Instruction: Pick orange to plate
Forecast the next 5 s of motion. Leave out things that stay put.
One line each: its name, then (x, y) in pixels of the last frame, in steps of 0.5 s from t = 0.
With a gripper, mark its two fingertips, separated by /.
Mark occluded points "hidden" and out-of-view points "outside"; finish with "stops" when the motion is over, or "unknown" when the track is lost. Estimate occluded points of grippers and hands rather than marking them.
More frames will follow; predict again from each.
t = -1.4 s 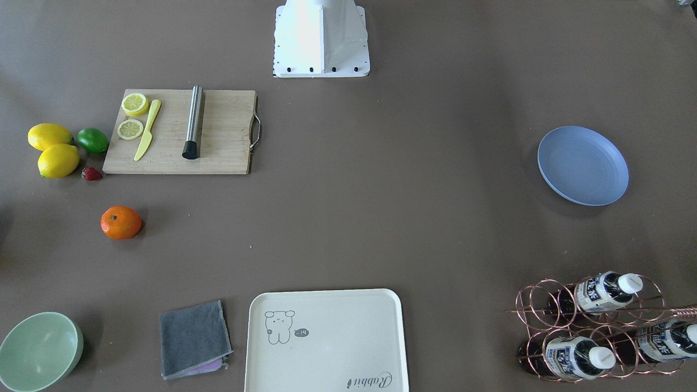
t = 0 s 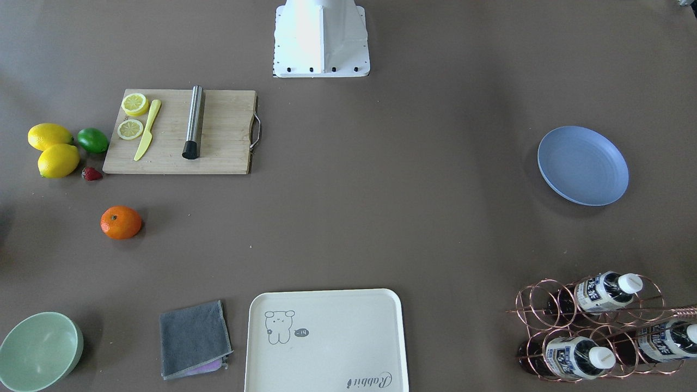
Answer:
blue plate: (583, 166) (583, 166) (583, 166) (583, 166) (583, 166) (583, 166) (581, 166) (577, 166) (573, 166) (511, 176) (425, 189)
robot's left gripper: outside outside outside outside (693, 177)/(656, 167) (653, 177)/(621, 167) (637, 176)/(613, 168) (626, 176)/(612, 171) (616, 176)/(613, 175) (594, 176)/(593, 175) (462, 189)/(461, 188)

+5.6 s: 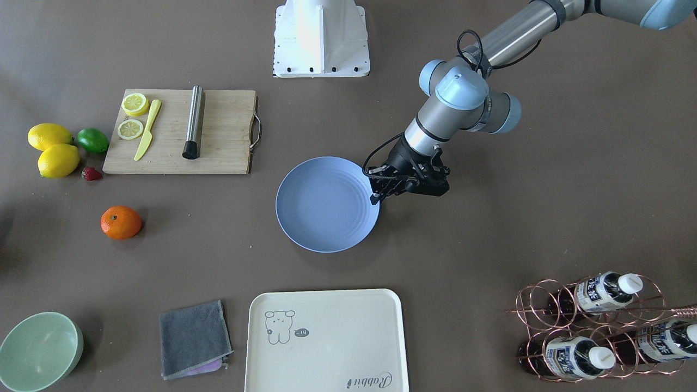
orange: (121, 222) (121, 222) (121, 222) (121, 222) (121, 222) (121, 222) (121, 222) (122, 222) (133, 219) (143, 216) (173, 212)
robot's left gripper: (373, 202)/(372, 202) (371, 204)/(369, 204) (414, 201)/(384, 196) (565, 202)/(530, 192) outside/(689, 169) outside outside stops
robot's right gripper: outside outside outside (36, 203)/outside (111, 215)/(66, 215) (131, 217)/(88, 218) (139, 219)/(97, 220) (143, 219)/(101, 220) (147, 220)/(106, 222) (155, 220)/(122, 219) (218, 210)/(186, 205)

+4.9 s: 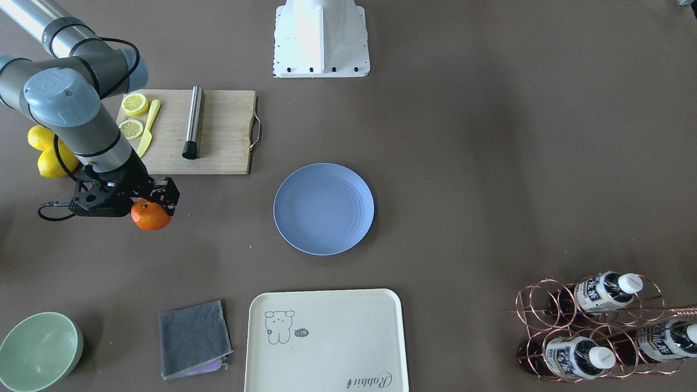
orange: (150, 213) (230, 207) (310, 200) (323, 201) stops
robot's right gripper: (189, 211)/(156, 209) (283, 217)/(254, 208) (326, 207)/(298, 197) (340, 208)/(313, 197) (340, 213)/(306, 200) (287, 229)/(247, 219) (73, 225)/(23, 225) outside outside outside outside

